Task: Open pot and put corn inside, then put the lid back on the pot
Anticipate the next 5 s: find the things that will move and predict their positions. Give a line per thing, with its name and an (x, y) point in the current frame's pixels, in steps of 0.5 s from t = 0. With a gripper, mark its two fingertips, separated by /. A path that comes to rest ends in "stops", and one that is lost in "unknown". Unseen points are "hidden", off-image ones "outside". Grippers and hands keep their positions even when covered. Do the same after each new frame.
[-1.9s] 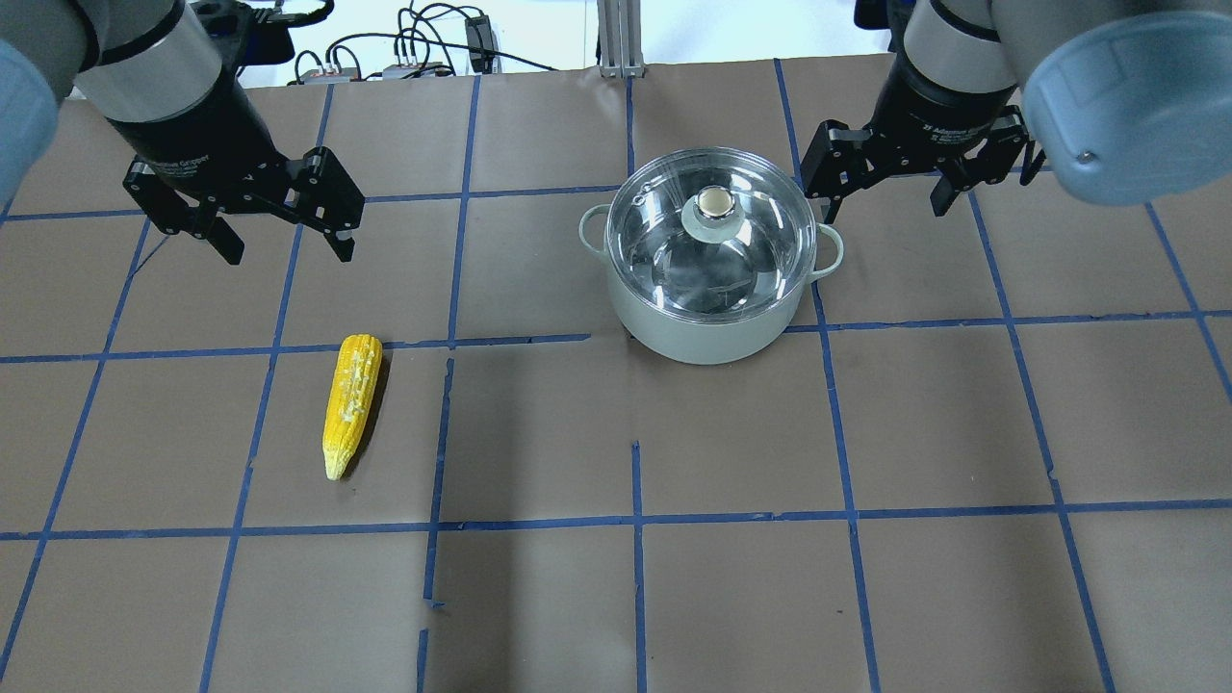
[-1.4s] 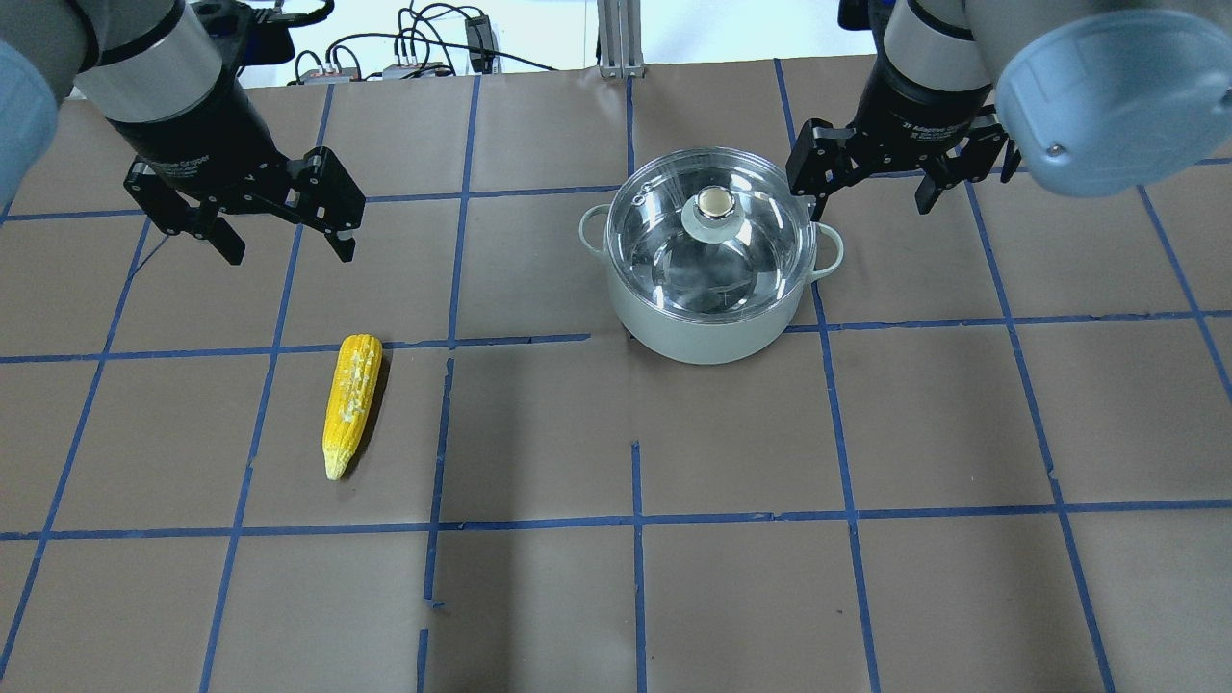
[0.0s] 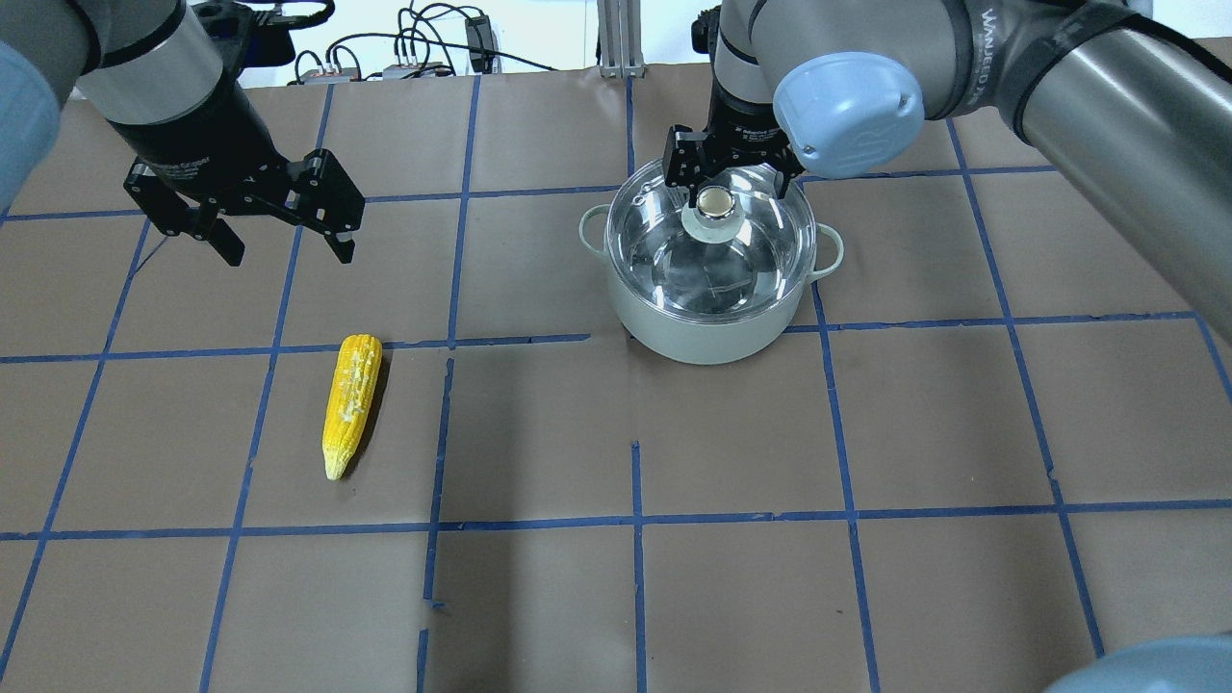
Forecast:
glass pot lid: (710, 231) (710, 231) (710, 231) (711, 232) (712, 231) (709, 220) (762, 196) (891, 249) (924, 300) stops
robot's left gripper: (244, 257)/(345, 254) (243, 258)/(345, 256) (244, 258)/(345, 256) (244, 258)/(345, 256) (244, 258)/(345, 255) (243, 258)/(345, 255) (243, 259)/(344, 256) (265, 277)/(357, 277) (275, 308)/(350, 313) (311, 349)/(375, 357) (332, 383)/(386, 390)
robot's right gripper: (697, 201)/(777, 193) (688, 209)/(765, 200) (685, 215)/(759, 207) (691, 216)/(751, 209) (698, 216)/(742, 211) (689, 202)/(731, 196) (739, 169)/(787, 160) (879, 227)/(930, 220) (905, 274)/(958, 267) stops

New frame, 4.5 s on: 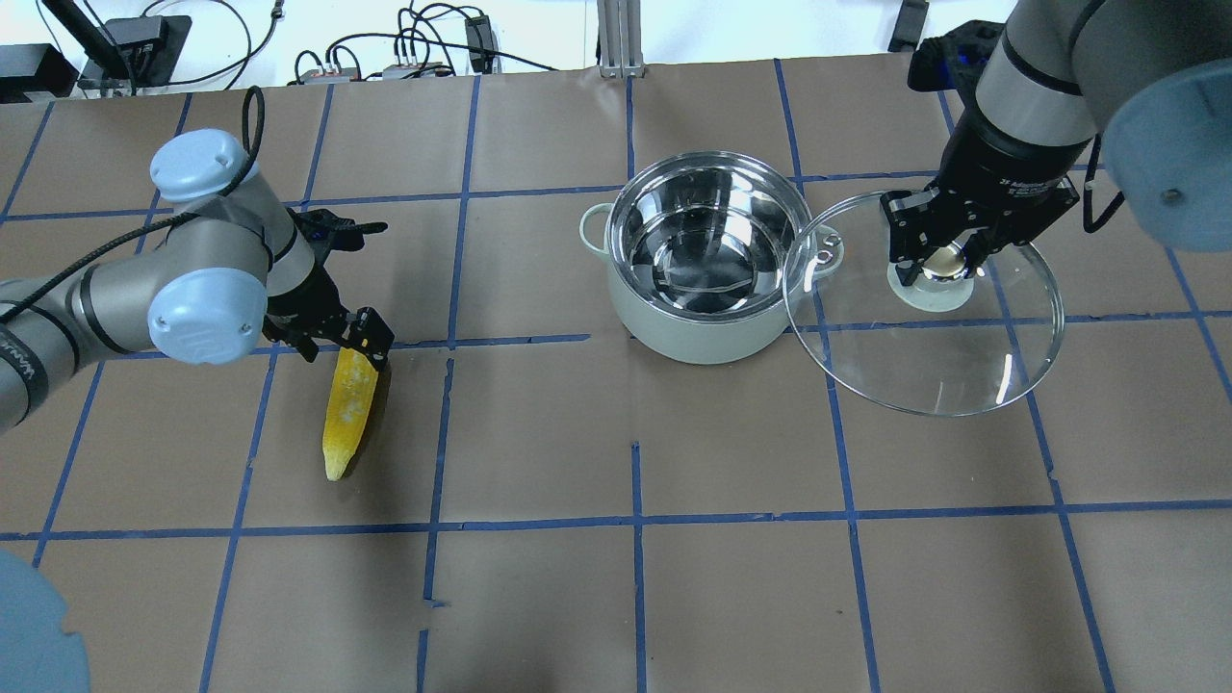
glass pot lid: (924, 302) (924, 299) (922, 297) (920, 300) (920, 301) (920, 302) (918, 300) (918, 291) (901, 283) (843, 262) (784, 242)
yellow corn cob: (350, 404) (350, 404) (356, 395) (391, 344) (491, 286) (606, 245) (680, 233) (692, 243) stops
robot's left gripper: (313, 353)/(377, 361) (333, 384)/(385, 391) (347, 379)/(375, 383) (383, 326)/(401, 328) (486, 254)/(506, 254) (604, 212)/(625, 209) (672, 206)/(692, 203) (674, 211)/(714, 207) (644, 196)/(717, 188) (535, 188)/(612, 187) (395, 199)/(483, 202)
robot's right gripper: (906, 276)/(959, 269) (907, 273)/(960, 266) (905, 271)/(958, 264) (903, 275)/(956, 268) (903, 275)/(955, 268) (903, 276)/(956, 269) (902, 273)/(955, 266) (902, 265)/(955, 258) (902, 264)/(955, 257) (893, 255)/(946, 248) (794, 224)/(843, 218)

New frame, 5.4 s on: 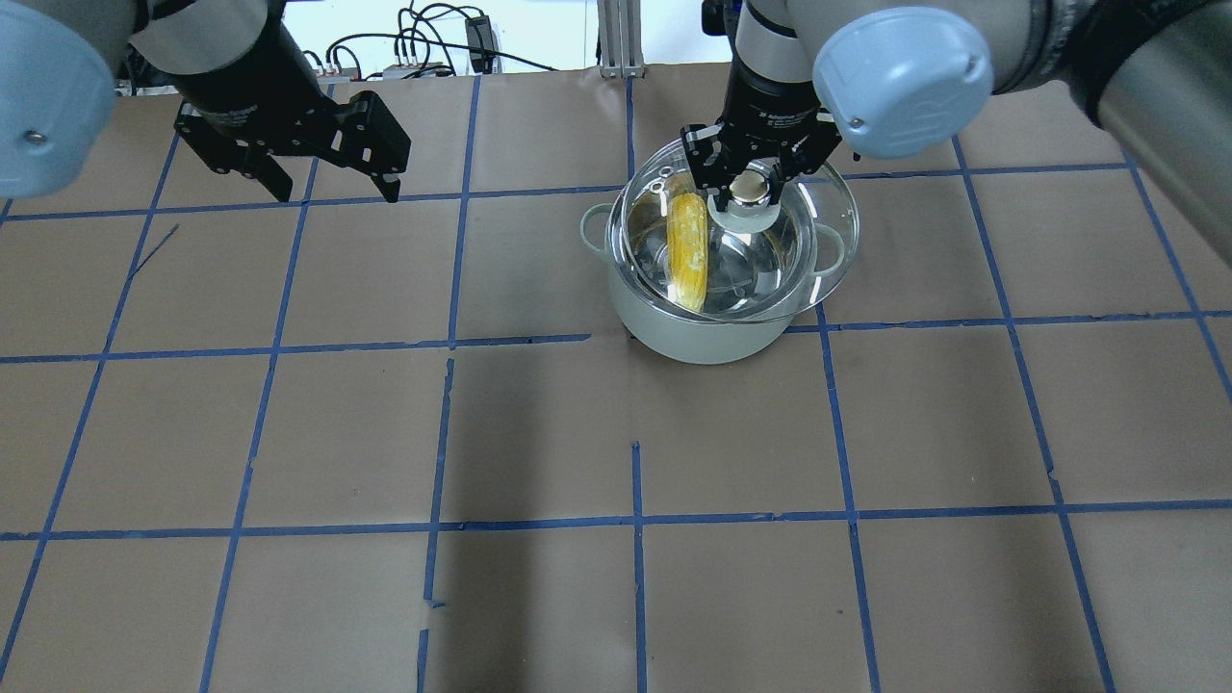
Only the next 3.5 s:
glass pot lid: (741, 227) (726, 225) (712, 224) stops
robot's left gripper: (296, 194)/(394, 194) (268, 197)/(366, 206) (251, 201)/(350, 212) stops
robot's right gripper: (726, 204)/(772, 198) (702, 194)/(745, 188) (697, 203)/(738, 197) (696, 214)/(736, 208) (696, 212)/(738, 206) (682, 195)/(757, 184) (744, 180)/(830, 168) (832, 237)/(928, 230)

